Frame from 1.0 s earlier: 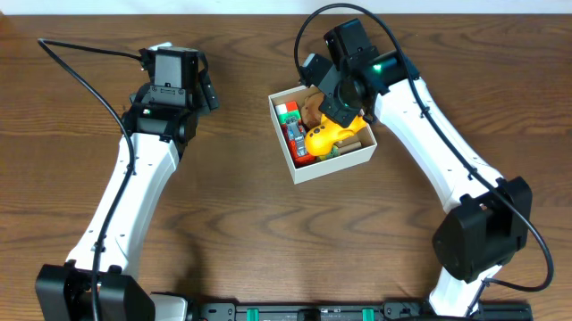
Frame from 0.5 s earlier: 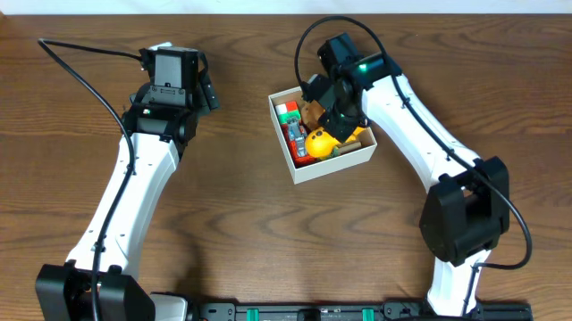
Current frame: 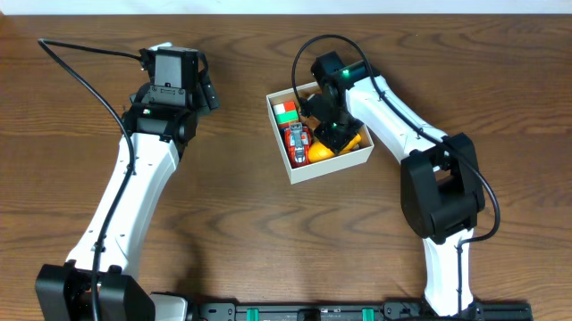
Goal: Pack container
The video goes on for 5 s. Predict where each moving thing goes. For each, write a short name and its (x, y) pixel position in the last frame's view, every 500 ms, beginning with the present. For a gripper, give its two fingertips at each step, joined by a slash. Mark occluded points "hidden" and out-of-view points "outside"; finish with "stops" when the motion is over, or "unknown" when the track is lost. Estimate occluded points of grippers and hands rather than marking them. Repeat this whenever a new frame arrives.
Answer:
robot's right gripper: (334, 145)/(334, 145) (332, 125)/(333, 123) (322, 109)/(356, 82) (364, 77)/(406, 60) (365, 77)/(407, 60) (365, 77)/(407, 61) (400, 50)/(457, 27) (439, 115)/(517, 93) (422, 166)/(475, 163) (418, 176)/(467, 175) (414, 180)/(462, 180)

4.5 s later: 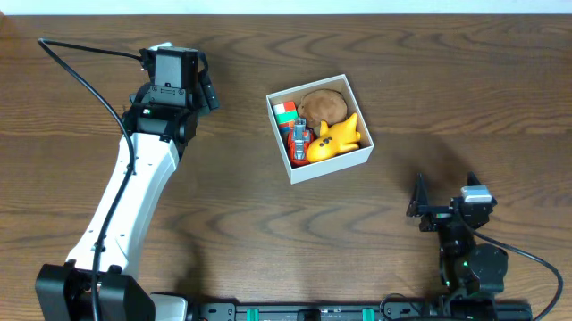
robot's left gripper: (151, 102)/(196, 88) (151, 102)/(196, 88) (151, 102)/(196, 88) (151, 102)/(196, 88) (115, 99)/(169, 80) (62, 211)/(125, 187) (99, 203)/(149, 180) (128, 194)/(171, 176) (124, 199)/(166, 179) stops

